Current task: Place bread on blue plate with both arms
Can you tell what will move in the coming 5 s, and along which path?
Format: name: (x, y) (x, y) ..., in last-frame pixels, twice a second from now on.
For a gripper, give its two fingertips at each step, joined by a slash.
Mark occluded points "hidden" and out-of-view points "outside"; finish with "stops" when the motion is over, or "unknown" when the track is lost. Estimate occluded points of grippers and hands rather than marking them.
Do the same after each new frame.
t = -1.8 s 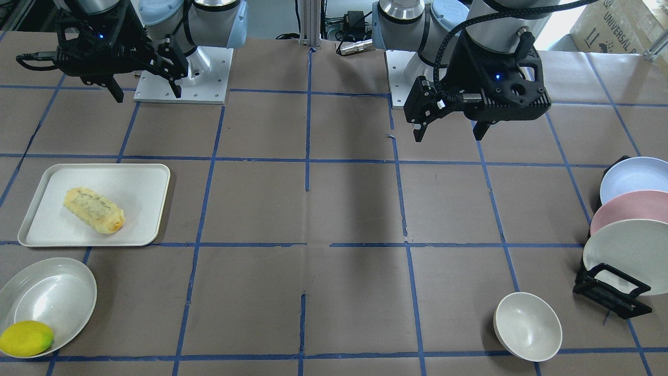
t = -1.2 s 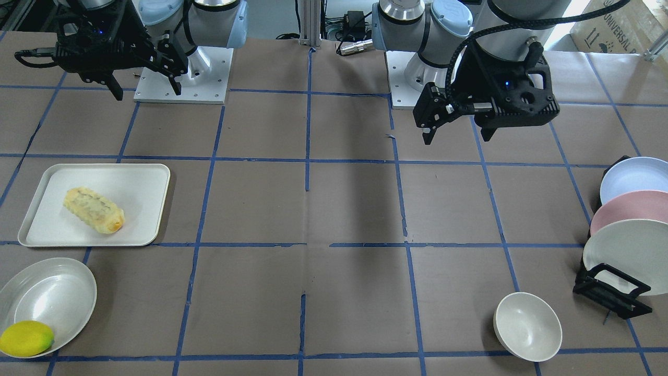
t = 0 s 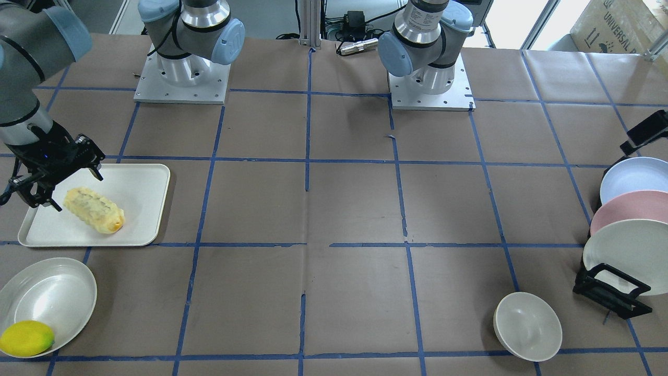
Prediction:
yellow bread: (94, 210) (94, 210) (94, 210) (94, 210) (95, 210) (96, 210) (94, 196) (84, 141) (99, 112) (131, 100) (143, 101)
blue plate: (641, 187) (641, 187) (641, 187) (641, 187) (640, 187) (639, 186) (638, 186) (637, 185) (637, 185) (637, 185) (637, 159)
robot's left gripper: (666, 140)/(626, 151) outside outside outside outside outside/(667, 202) outside outside outside outside outside
robot's right gripper: (99, 178)/(60, 206) (111, 189)/(76, 215) (118, 192)/(85, 218) (118, 197)/(85, 223) (120, 199)/(88, 224) (119, 202)/(90, 224) (105, 199)/(95, 205) (77, 137)/(72, 139) (107, 106)/(102, 108) (148, 94)/(143, 96) (167, 96)/(161, 98)

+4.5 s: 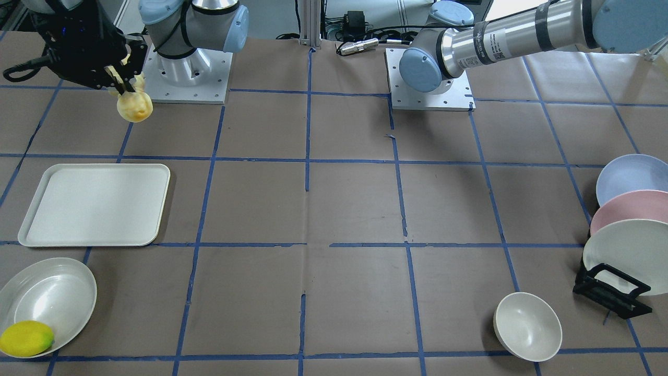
yellow bread: (132, 99) (143, 101) (154, 103) (166, 104) (166, 104) (166, 104) (165, 105) (164, 105) (192, 128) (224, 154) (255, 178)
blue plate: (637, 185) (637, 159) (637, 132) (637, 106) (550, 141) (462, 178) (391, 199) (323, 217) (316, 218) stops
robot's left gripper: outside outside outside outside (578, 146)/(576, 145) (462, 202)/(460, 202) (387, 211)/(385, 211) (359, 225)/(357, 225) (363, 227)/(342, 226) (415, 217)/(379, 216) (462, 166)/(417, 167)
robot's right gripper: (149, 94)/(144, 96) (167, 96)/(162, 99) (168, 97)/(162, 100) (168, 97)/(161, 100) (168, 97)/(161, 100) (167, 97)/(160, 100) (165, 98)/(158, 101) (165, 98)/(158, 101) (166, 99)/(159, 102) (195, 124)/(187, 127) (261, 173)/(254, 176)

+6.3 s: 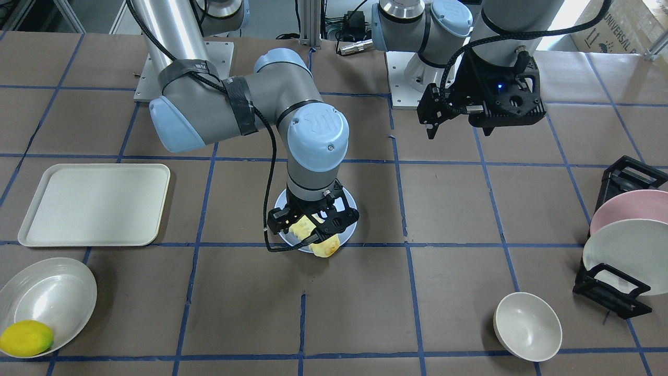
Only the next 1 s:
robot's right gripper: (320, 207)/(286, 226) (252, 178)/(208, 197) (171, 123)/(120, 136)

